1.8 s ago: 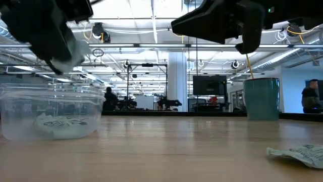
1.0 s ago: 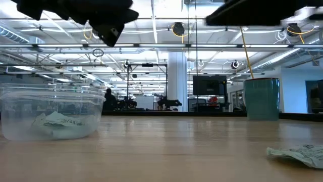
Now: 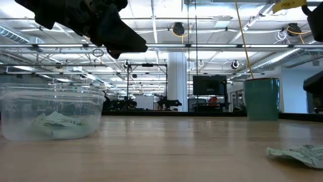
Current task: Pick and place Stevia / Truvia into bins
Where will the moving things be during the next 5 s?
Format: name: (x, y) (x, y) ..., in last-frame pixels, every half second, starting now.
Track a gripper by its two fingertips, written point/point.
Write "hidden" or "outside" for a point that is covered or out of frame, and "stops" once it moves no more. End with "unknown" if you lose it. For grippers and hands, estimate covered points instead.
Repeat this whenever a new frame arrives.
green and white sweetener packet: hidden hidden hidden hidden (173, 27) (172, 30) (171, 32) (171, 35) (172, 35) (142, 44) (92, 58)
robot's left gripper: (147, 48)/(145, 44) (147, 48)/(145, 44) (147, 48)/(145, 44) (149, 45)/(147, 40) (157, 38)/(158, 33) (177, 41)/(178, 35) (175, 47)/(178, 38) (176, 46)/(178, 36) (177, 42)/(177, 41) (171, 37)/(171, 35) (70, 52)/(69, 50)
robot's right gripper: outside outside outside/(309, 129) (208, 81)/(208, 80) (162, 19)/(162, 20) (161, 23)/(160, 24) (162, 32)/(162, 33) (162, 30)/(161, 30) (162, 28)/(161, 30) (166, 10)/(164, 14) (194, 15)/(187, 20)

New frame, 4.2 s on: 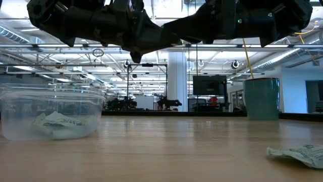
green and white sweetener packet: (173, 35) (122, 49) (72, 63) (73, 83) (74, 103) (75, 115) stops
crumpled pale green sweetener packet: (300, 156) (300, 156) (300, 156) (296, 155) (293, 154) (270, 148) (241, 140) (241, 140) (238, 139) (216, 134) (177, 108)
robot's left gripper: (177, 41)/(177, 40) (138, 41)/(137, 40) (73, 68)/(71, 64) (125, 38)/(121, 28) (135, 41)/(132, 34) (135, 42)/(132, 36) (136, 43)/(134, 37) (137, 44)/(136, 38) stops
robot's right gripper: (162, 28)/(161, 30) outside/(172, 2) (203, 18)/(194, 23) (310, 5)/(260, 29) outside/(272, 139) (273, 140)/(238, 132) (215, 129)/(209, 128) (275, 114)/(244, 116) (282, 143)/(237, 137) (233, 141)/(219, 137) (184, 116)/(181, 113)

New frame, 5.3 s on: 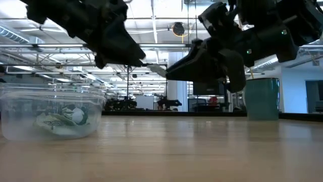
crumpled pale green sweetener packet: (163, 72) (163, 68) (163, 68) (148, 66) (88, 64) (62, 110) (57, 119) stops
robot's left gripper: (141, 63)/(143, 57) (162, 61)/(165, 53) (161, 63)/(163, 57) (158, 61)/(158, 61) (85, 54)/(84, 54) (84, 73)/(81, 68) (103, 33)/(98, 23) (91, 22)/(88, 16) (89, 35)/(86, 28) (81, 54)/(77, 47) (81, 62)/(78, 56)
robot's right gripper: (167, 78)/(167, 76) (167, 76)/(167, 71) (167, 75)/(167, 70) (168, 74)/(167, 68) (174, 78)/(173, 67) (174, 78)/(173, 67) (198, 8)/(195, 6) outside/(244, 1) (268, 1)/(259, 12) (274, 8)/(264, 19) (275, 27)/(265, 36)

